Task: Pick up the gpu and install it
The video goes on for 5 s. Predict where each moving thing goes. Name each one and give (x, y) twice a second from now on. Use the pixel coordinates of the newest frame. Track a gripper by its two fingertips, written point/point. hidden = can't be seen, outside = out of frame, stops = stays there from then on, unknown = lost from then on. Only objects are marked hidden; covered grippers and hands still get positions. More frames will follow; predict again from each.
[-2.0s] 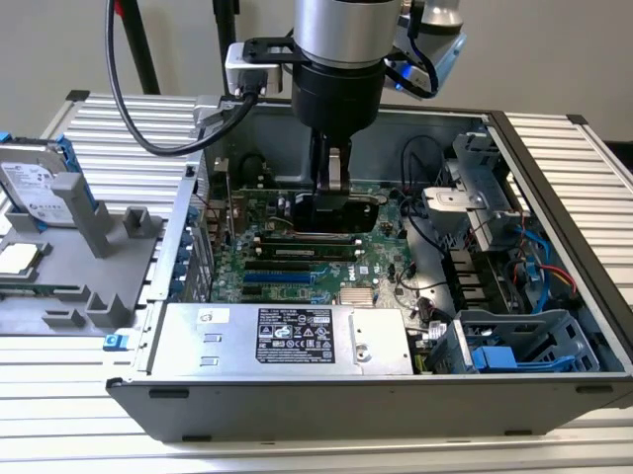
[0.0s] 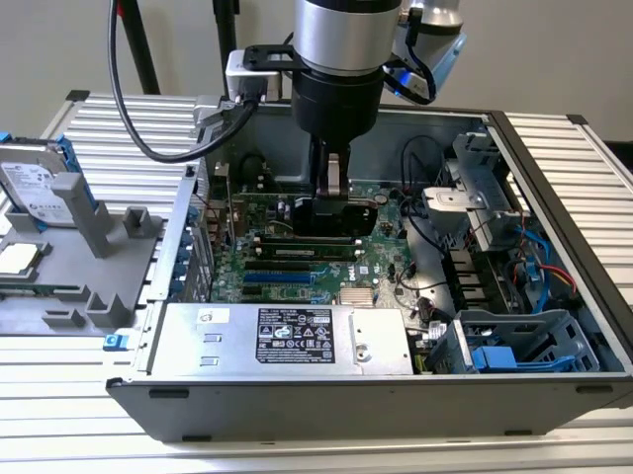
graphics card with black cooler: (309, 215) (309, 216) (309, 216) (308, 218) (307, 221) (306, 225) (305, 228) (304, 231) (303, 233) (301, 237) (296, 241)
gripper: (318, 217)/(318, 217) (318, 217)/(318, 217) (318, 217)/(318, 217) (318, 218)/(318, 218) (317, 222)/(317, 222) (315, 228)/(315, 228) (315, 230)/(315, 230) (315, 230)/(315, 230) (314, 233)/(314, 233) (312, 238)/(312, 238) (307, 243)/(307, 243)

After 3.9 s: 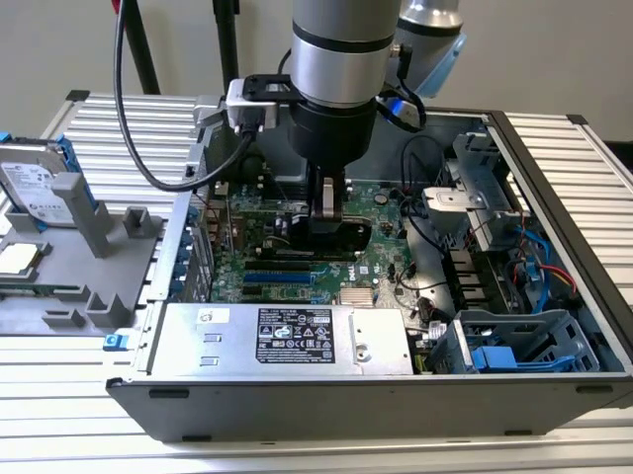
graphics card with black cooler: (304, 232) (301, 236) (297, 240) (290, 244) (284, 247) (280, 251) (278, 253) (277, 254) stops
gripper: (314, 233)/(314, 233) (313, 237)/(313, 237) (308, 242)/(308, 242) (301, 246)/(301, 246) (295, 249)/(295, 249) (291, 252)/(291, 252) (289, 256)/(289, 256) (287, 258)/(287, 258) stops

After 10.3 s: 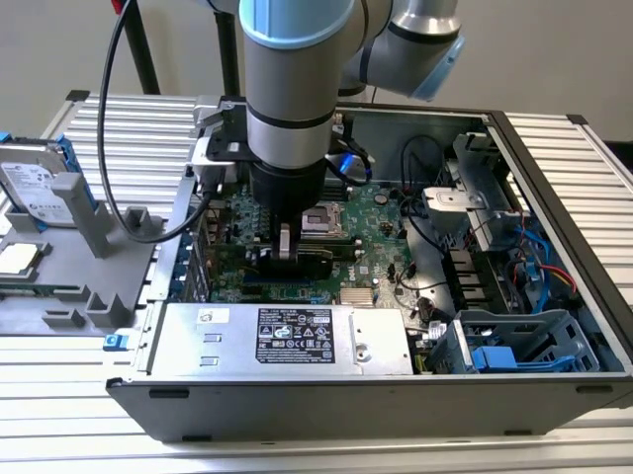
gripper: (280, 264)/(280, 264) (280, 265)/(280, 265) (280, 266)/(280, 266) (278, 267)/(278, 267) (278, 269)/(278, 269) (277, 270)/(277, 270) (278, 264)/(277, 275) (279, 237)/(277, 291) (280, 225)/(277, 280) (280, 213)/(278, 268) (279, 243)/(279, 243)

